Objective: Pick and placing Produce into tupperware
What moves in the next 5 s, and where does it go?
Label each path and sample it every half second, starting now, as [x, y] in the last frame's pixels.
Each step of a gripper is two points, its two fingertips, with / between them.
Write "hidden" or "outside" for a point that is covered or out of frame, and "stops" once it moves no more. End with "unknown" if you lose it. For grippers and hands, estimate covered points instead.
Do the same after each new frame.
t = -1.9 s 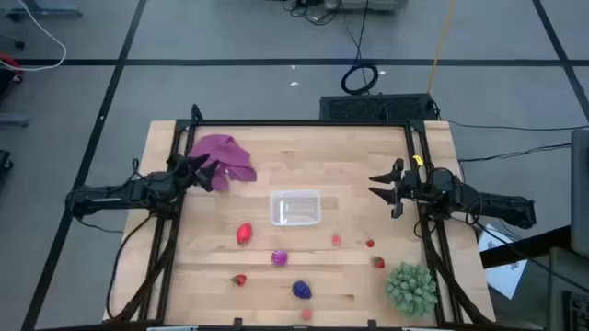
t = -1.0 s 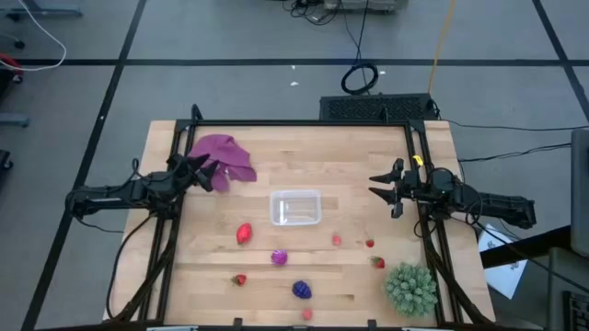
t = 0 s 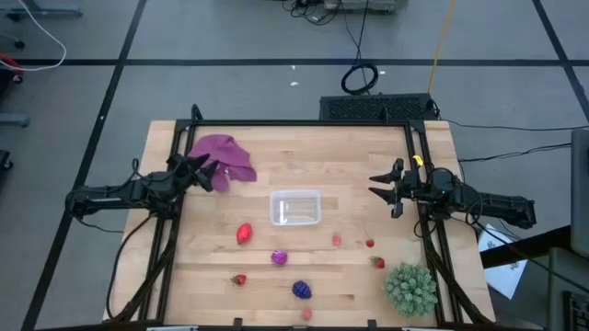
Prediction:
robot's left gripper: [211, 155]/[220, 161] [213, 156]/[221, 162] [201, 141]/[206, 152] [192, 113]/[198, 128] [198, 134]/[209, 147] [223, 183]/[232, 197] [224, 202]/[236, 211] [223, 212]/[237, 219] [227, 215]/[240, 223] [227, 217]/[241, 223] [232, 227]/[249, 235]
robot's right gripper: [368, 188]/[369, 180] [372, 184]/[372, 175] [400, 178]/[400, 166] [377, 147]/[377, 133] [392, 90]/[401, 79] [396, 88]/[405, 78] stops

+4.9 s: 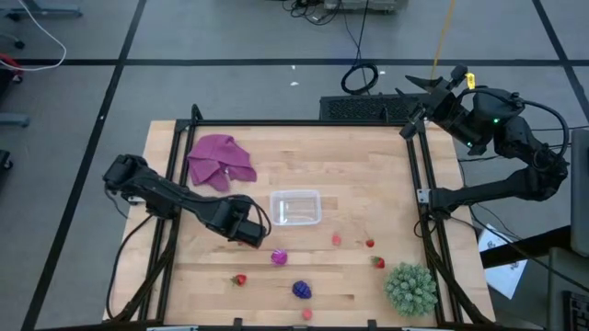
large red strawberry: [244, 234] hidden hidden hidden hidden hidden hidden [245, 234] [244, 234] [249, 227] [270, 202]
robot's left gripper: [232, 226]/[250, 233] [231, 228]/[248, 236] [235, 227]/[252, 235] [234, 229]/[251, 237] [235, 234]/[251, 242] [234, 230]/[250, 238] [237, 229]/[253, 237] [239, 230]/[251, 236] [237, 231]/[250, 237] [244, 225]/[257, 231] [269, 196]/[280, 202]

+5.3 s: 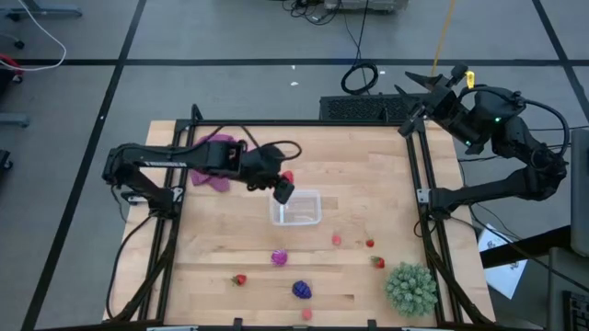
large red strawberry: [286, 180] [293, 183] [286, 199] [286, 208] [285, 210] [283, 211] [283, 211] [283, 211] [284, 211] [285, 211] hidden
robot's left gripper: [284, 178]/[293, 186] [290, 178]/[300, 188] [281, 192]/[290, 204] [284, 200]/[292, 212] [284, 200]/[291, 213] [279, 202]/[287, 214] [281, 201]/[288, 213] [281, 201]/[288, 213] [280, 200]/[289, 214] [282, 197]/[292, 213] [278, 209]/[289, 227]

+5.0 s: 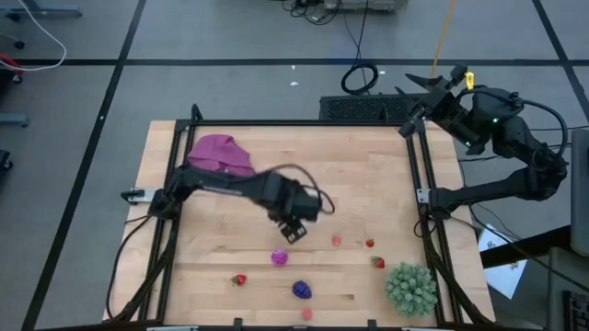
robot's left gripper: [278, 209]/[289, 227] [283, 250]/[290, 271] [276, 247]/[278, 268] [280, 248]/[280, 268] stops

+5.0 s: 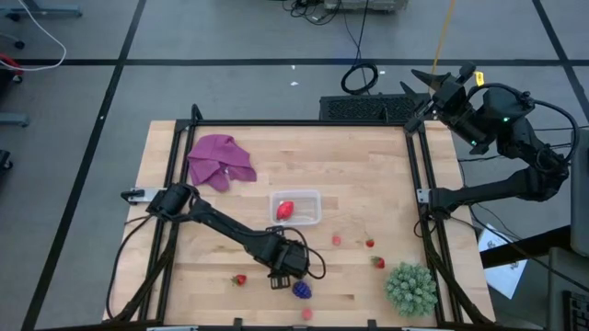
robot's left gripper: [282, 251]/[283, 266] [298, 222]/[299, 239] [308, 196]/[310, 211] [309, 199]/[311, 213] [307, 198]/[309, 212] [307, 197]/[309, 212] [307, 200]/[309, 213] [305, 199]/[307, 213] [304, 197]/[307, 214] [309, 191]/[312, 209] [266, 211]/[271, 230]

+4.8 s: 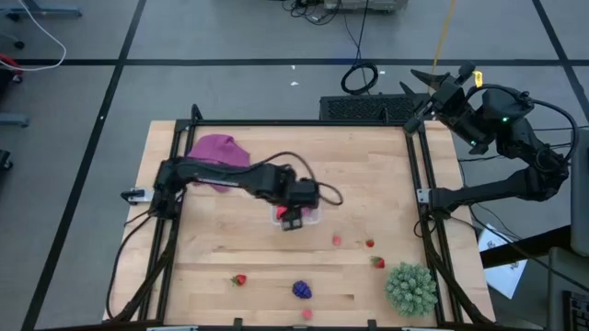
robot's left gripper: [292, 191]/[295, 210] [252, 242]/[260, 261] [234, 252]/[248, 265] [238, 267]/[252, 278] [234, 274]/[249, 284] [232, 277]/[247, 288] [237, 278]/[245, 285] [240, 276]/[248, 282] [247, 253]/[254, 261] [266, 201]/[272, 209] [294, 188]/[298, 196]

